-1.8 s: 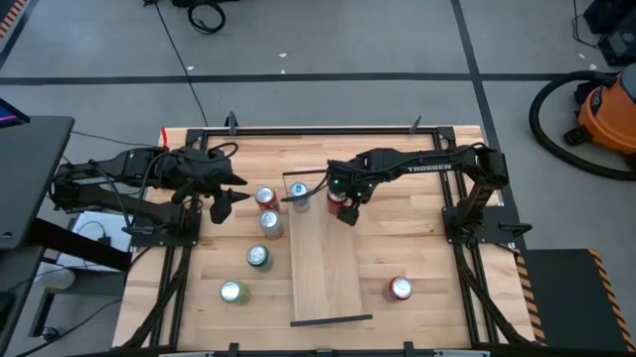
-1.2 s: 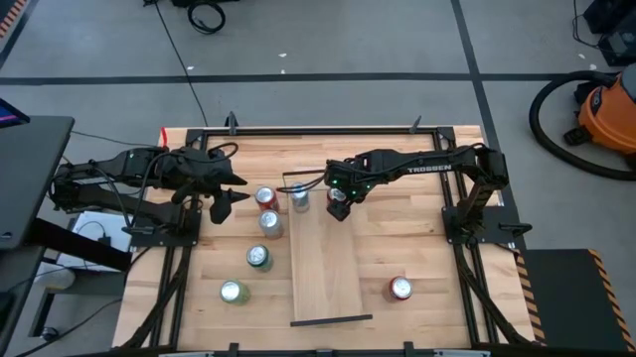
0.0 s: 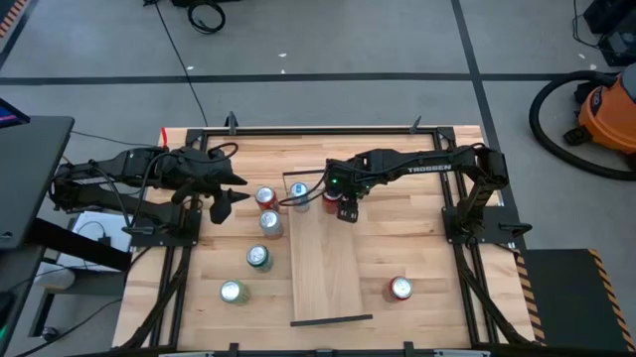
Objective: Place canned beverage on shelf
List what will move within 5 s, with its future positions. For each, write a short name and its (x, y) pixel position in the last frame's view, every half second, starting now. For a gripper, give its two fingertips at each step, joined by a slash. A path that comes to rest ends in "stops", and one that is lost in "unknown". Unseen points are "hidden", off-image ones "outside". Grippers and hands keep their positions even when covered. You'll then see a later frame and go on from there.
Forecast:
red soda can: (397, 290) (397, 290) (397, 290) (397, 290) (397, 290) (397, 290) hidden hidden hidden hidden (367, 248)
robot's left gripper: (247, 184)/(250, 196) (247, 184)/(250, 196) (248, 194)/(250, 205) (261, 214)/(264, 226) (271, 206)/(278, 214) (275, 194)/(283, 200) stops
robot's right gripper: (340, 206)/(343, 191) (342, 199)/(344, 184) (355, 214)/(359, 200) (362, 213)/(367, 198) (387, 245)/(389, 226) (400, 285)/(400, 258) (403, 305)/(402, 275) (401, 304)/(399, 277) (398, 303)/(395, 280) (396, 288)/(392, 265) (381, 264)/(377, 242)

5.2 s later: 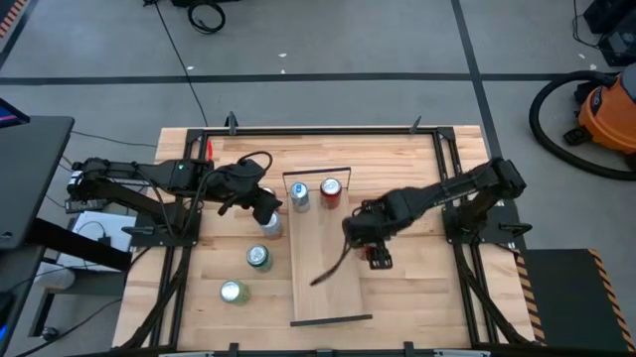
red soda can: (367, 248) (352, 237) (339, 227) (336, 221) (334, 219) (333, 218) (332, 217) (333, 217) (335, 218) (337, 222) (337, 227)
robot's left gripper: (275, 196)/(282, 203) (275, 197)/(282, 204) (269, 199)/(276, 207) (252, 201)/(260, 209) stops
robot's right gripper: (369, 255)/(367, 232) (349, 239)/(348, 217) (341, 232)/(339, 210) (337, 225)/(336, 203) (334, 226)/(333, 205) (333, 229)/(332, 206) (331, 227)/(330, 203) (331, 222)/(330, 197) (329, 221)/(326, 195) (333, 229)/(331, 205) (335, 238)/(332, 213)

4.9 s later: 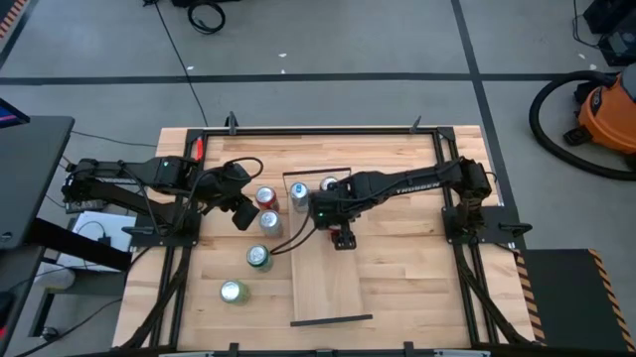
red soda can: (267, 200) (267, 200) (267, 200) hidden hidden hidden hidden hidden (276, 200) (290, 232) (296, 238)
robot's left gripper: (252, 203)/(259, 211) (254, 203)/(260, 212) (258, 187)/(269, 204) (264, 185)/(273, 202) (267, 186)/(272, 204) (269, 189)/(272, 207) (267, 189)/(269, 206) (260, 178)/(262, 196) (268, 179)/(273, 197) (283, 213)/(291, 231) (303, 223)/(310, 242)
robot's right gripper: (334, 237)/(332, 212) (333, 229)/(333, 204) (338, 210)/(342, 185) (342, 213)/(348, 188) (342, 214)/(349, 189) (341, 214)/(349, 189) (341, 213)/(349, 189) (351, 206)/(359, 180) (357, 196)/(367, 170) (364, 205)/(372, 179) (371, 218)/(378, 190)

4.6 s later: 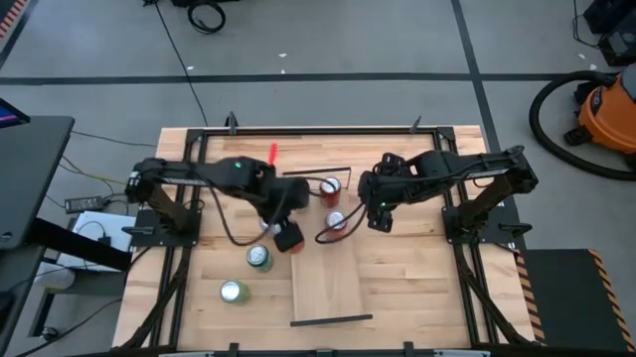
robot's left gripper: (288, 219)/(297, 237) (303, 219)/(310, 239) (305, 221)/(310, 241) (305, 221)/(310, 241) (307, 221)/(313, 241) (305, 222)/(311, 242) (306, 222)/(311, 242) (304, 220)/(312, 245) (293, 209)/(300, 237) (269, 211)/(278, 239) (266, 207)/(269, 235)
robot's right gripper: (366, 208)/(372, 181) (372, 219)/(378, 191) (370, 221)/(377, 194) (368, 221)/(376, 194) (368, 221)/(376, 194) (366, 222)/(374, 194) stops

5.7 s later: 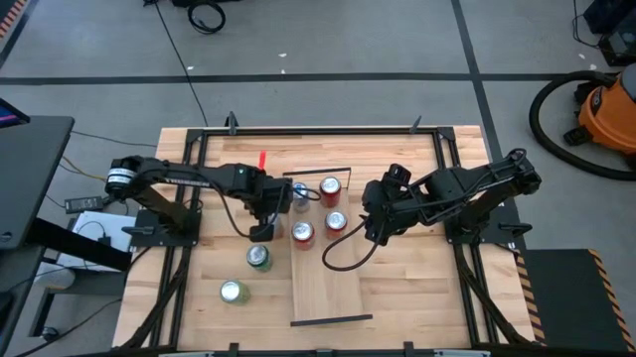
silver soda can: (271, 224) (271, 225) (270, 225) (279, 227) (292, 230) (311, 233) (351, 237) (354, 254) (345, 255) (339, 260) hidden
robot's left gripper: (272, 207)/(271, 231) (271, 211)/(272, 235) (272, 215)/(273, 232) (265, 210)/(267, 229) (275, 208)/(280, 228) (305, 223)/(310, 244) (349, 228)/(355, 249) (351, 243)/(358, 264) (341, 242)/(347, 263) (335, 247)/(340, 268) (337, 246)/(340, 268)
robot's right gripper: (360, 215)/(371, 188) (364, 214)/(374, 187) (364, 214)/(374, 187) (366, 217)/(375, 189) (369, 216)/(377, 188) (386, 204)/(397, 177) (389, 207)/(401, 181) stops

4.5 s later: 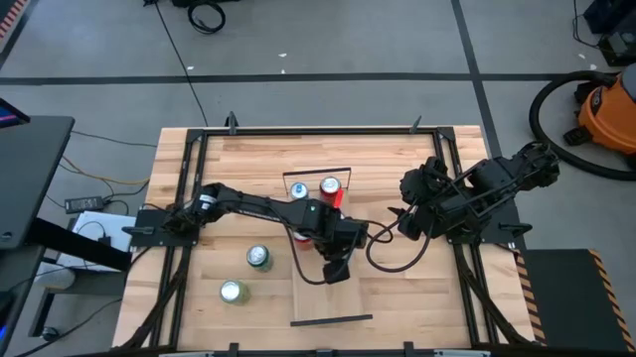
robot's left gripper: (335, 247)/(340, 268) (337, 246)/(340, 268) (337, 248)/(340, 270) (336, 247)/(342, 273) (338, 240)/(345, 267) (310, 238)/(317, 266) (273, 268)/(281, 294) (233, 277)/(242, 299) (229, 277)/(236, 303) (239, 279)/(239, 307) (238, 277)/(236, 304)

